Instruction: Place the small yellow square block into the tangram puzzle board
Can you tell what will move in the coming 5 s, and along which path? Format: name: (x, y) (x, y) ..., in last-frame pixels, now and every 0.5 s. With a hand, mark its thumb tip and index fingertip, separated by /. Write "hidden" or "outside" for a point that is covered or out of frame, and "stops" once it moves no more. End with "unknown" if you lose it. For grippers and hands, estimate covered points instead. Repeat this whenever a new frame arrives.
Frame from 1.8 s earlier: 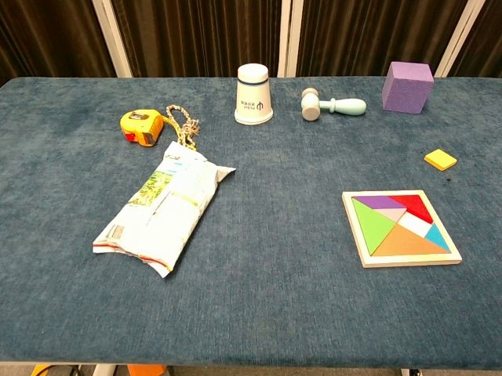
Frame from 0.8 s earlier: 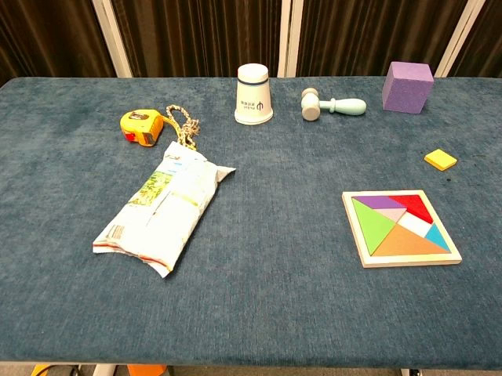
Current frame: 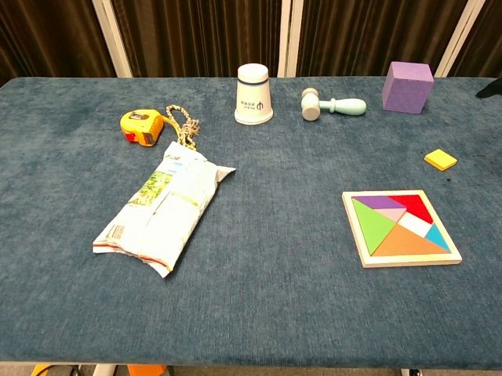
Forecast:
small yellow square block: (440, 160) (440, 160) (440, 160) (440, 160) (442, 163) (447, 164) (450, 154) (441, 163) (429, 196) (420, 213) (419, 218)
five-fingered robot hand: (500, 157)/(477, 96) (489, 167)/(447, 111) (468, 174)/(428, 124) (458, 173)/(428, 139) (457, 173)/(434, 149) (459, 171)/(442, 153) (463, 161)/(443, 143) (456, 170)/(432, 151) (445, 201)/(418, 183) (437, 218)/(408, 200) (435, 223)/(407, 205)

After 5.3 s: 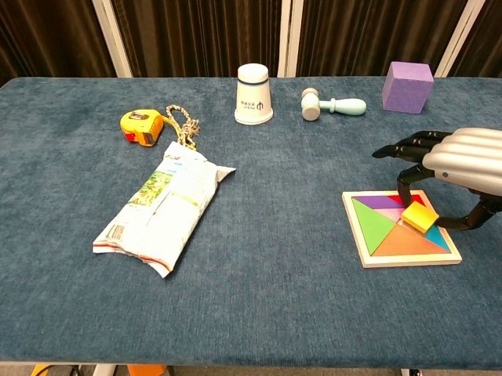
five-fingered robot hand: (435, 222)/(408, 204) (438, 211)/(388, 176) (445, 183)/(406, 179) (453, 167)/(420, 197) (443, 169)/(409, 196) (437, 173)/(404, 200) (435, 179)/(401, 206) (438, 176)/(404, 203) (446, 170)/(413, 197) (450, 178)/(420, 206) (447, 182)/(419, 210)

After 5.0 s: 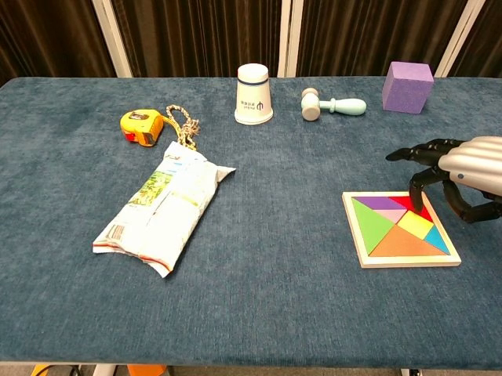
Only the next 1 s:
five-fingered robot hand: (447, 182)/(419, 210) (455, 167)/(423, 197) outside

